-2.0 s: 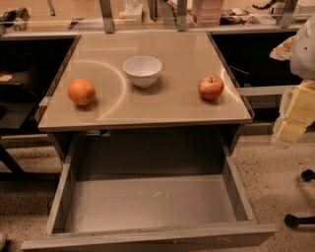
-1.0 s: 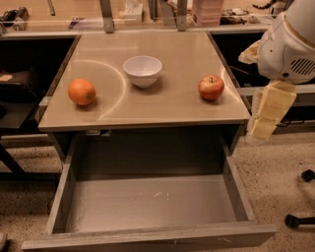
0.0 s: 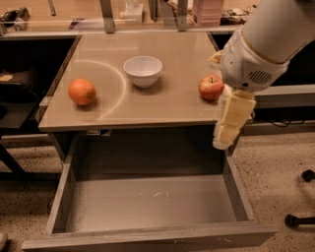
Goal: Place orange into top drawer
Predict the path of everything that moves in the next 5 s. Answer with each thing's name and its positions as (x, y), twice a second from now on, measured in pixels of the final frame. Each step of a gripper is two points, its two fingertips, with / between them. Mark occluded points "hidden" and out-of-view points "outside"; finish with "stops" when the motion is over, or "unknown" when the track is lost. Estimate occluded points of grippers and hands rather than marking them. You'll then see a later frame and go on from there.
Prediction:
robot gripper with yellow fingers: (220, 146)/(208, 62) (183, 131)/(175, 53) (169, 126)/(163, 51) (160, 125)/(155, 51) (138, 119)/(135, 48) (131, 119)/(130, 53) (122, 118)/(123, 59) (120, 117)/(123, 61) (118, 116)/(121, 61) (109, 113)/(107, 59) (104, 111)/(101, 56)

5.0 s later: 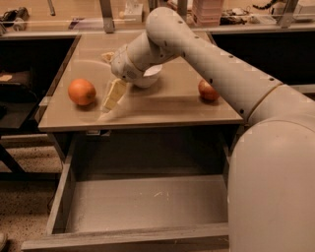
orange: (82, 92) (82, 92) (82, 92) (82, 92) (82, 92) (82, 92) (83, 92) (84, 89) (89, 85) (95, 95) (102, 114)
robot gripper with yellow fingers: (104, 111)/(101, 56) (99, 111)/(95, 58) (94, 112)/(91, 60) (90, 112)/(86, 62) (86, 113)/(82, 64) (82, 109)/(80, 72) (79, 105)/(79, 76) (81, 103)/(80, 74) (87, 100)/(86, 67) (91, 112)/(93, 76) (95, 132)/(99, 96)

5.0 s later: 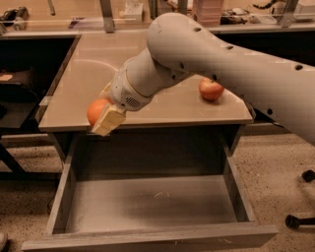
orange: (102, 114) (104, 122) (108, 144) (119, 172) (120, 175) (124, 180) (128, 185) (128, 184) (129, 181) (130, 181) (132, 181)
robot gripper with yellow fingers: (95, 132)/(99, 96) (96, 142)/(101, 104) (99, 166)/(106, 126) (110, 193)/(117, 156) (111, 196)/(118, 158) (114, 199)/(122, 165) (119, 202)/(127, 172) (118, 200)/(127, 171) (120, 195)/(128, 168) (121, 195)/(130, 169) (123, 196)/(131, 169)

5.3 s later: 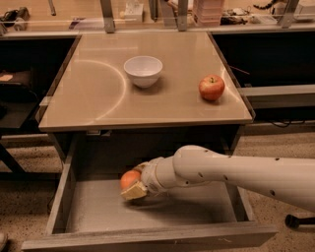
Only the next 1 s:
robot gripper with yellow fingers: (124, 196)/(132, 169) (123, 199)/(136, 166) (122, 208)/(145, 157)

